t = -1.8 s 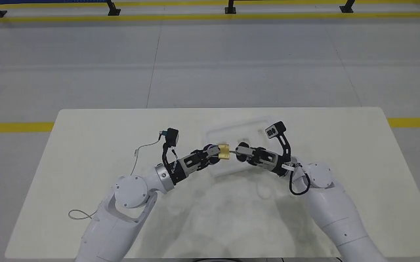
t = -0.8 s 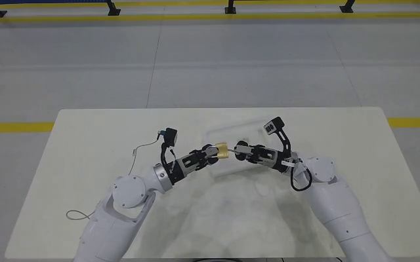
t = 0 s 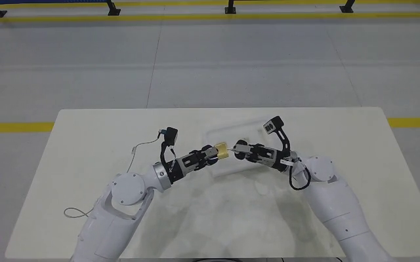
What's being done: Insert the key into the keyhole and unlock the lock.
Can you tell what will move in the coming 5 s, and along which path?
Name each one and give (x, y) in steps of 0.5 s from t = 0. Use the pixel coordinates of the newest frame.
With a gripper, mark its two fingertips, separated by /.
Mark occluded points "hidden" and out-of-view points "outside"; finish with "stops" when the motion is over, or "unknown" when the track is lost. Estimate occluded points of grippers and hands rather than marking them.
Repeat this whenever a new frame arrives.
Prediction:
brass padlock: (219, 151) (219, 151) (217, 156) (222, 159) (223, 159) (224, 160) (226, 162) (225, 163) (222, 165) (220, 167) (220, 169)
small silver key: (234, 150) (240, 147) (249, 151) (246, 161) (247, 162) (247, 163) (246, 162) (246, 163) (249, 166) (251, 168) (248, 173)
robot's left gripper: (218, 150)/(218, 149) (218, 149)/(218, 149) (216, 154)/(216, 154) (221, 157)/(222, 156) (222, 157)/(222, 156) (223, 157)/(223, 157) (225, 159)/(226, 159) (226, 160)/(226, 160) (226, 160)/(226, 160) (220, 168)/(221, 168) (219, 168)/(220, 168)
robot's right gripper: (234, 147)/(234, 147) (239, 144)/(239, 144) (250, 148)/(249, 148) (246, 159)/(246, 159) (247, 158)/(247, 158) (249, 159)/(249, 159) (247, 160)/(247, 160) (242, 159)/(242, 159) (240, 159)/(240, 159) (250, 165)/(250, 165) (248, 172)/(248, 172)

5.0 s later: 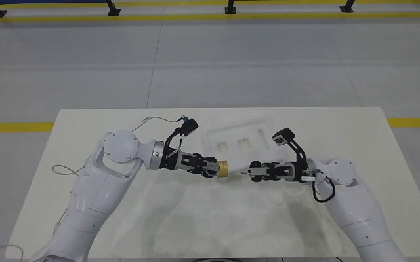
small silver key: (248, 173) (245, 169) (243, 172) (242, 173) (241, 174) (240, 174) (239, 173) (238, 173) stops
robot's right gripper: (248, 172)/(248, 172) (246, 167)/(246, 167) (244, 171)/(244, 171) (243, 171)/(243, 171) (242, 172)/(242, 172) (242, 172)/(242, 172) (240, 172)/(240, 172) (240, 171)/(240, 171) (239, 171)/(239, 171) stops

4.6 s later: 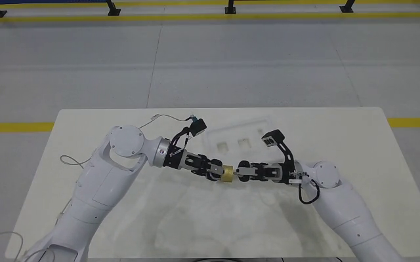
robot's right gripper: (237, 171)/(237, 171) (236, 170)/(236, 170) (236, 170)/(236, 170) (236, 171)/(235, 171) (236, 169)/(236, 169) (237, 169)/(235, 169) (238, 170)/(234, 170) (239, 167)/(235, 167) (241, 167)/(235, 168) (259, 164)/(241, 164) (259, 162)/(242, 163)

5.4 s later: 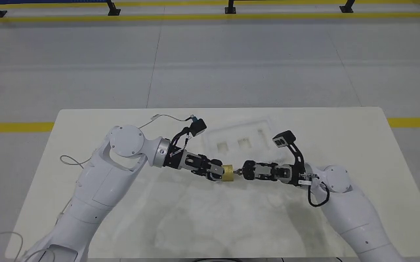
robot's right gripper: (256, 169)/(243, 170) (243, 172)/(239, 172) (237, 174)/(237, 174) (235, 174)/(235, 174) (238, 172)/(234, 172) (235, 173)/(235, 173) (235, 173)/(234, 173) stops

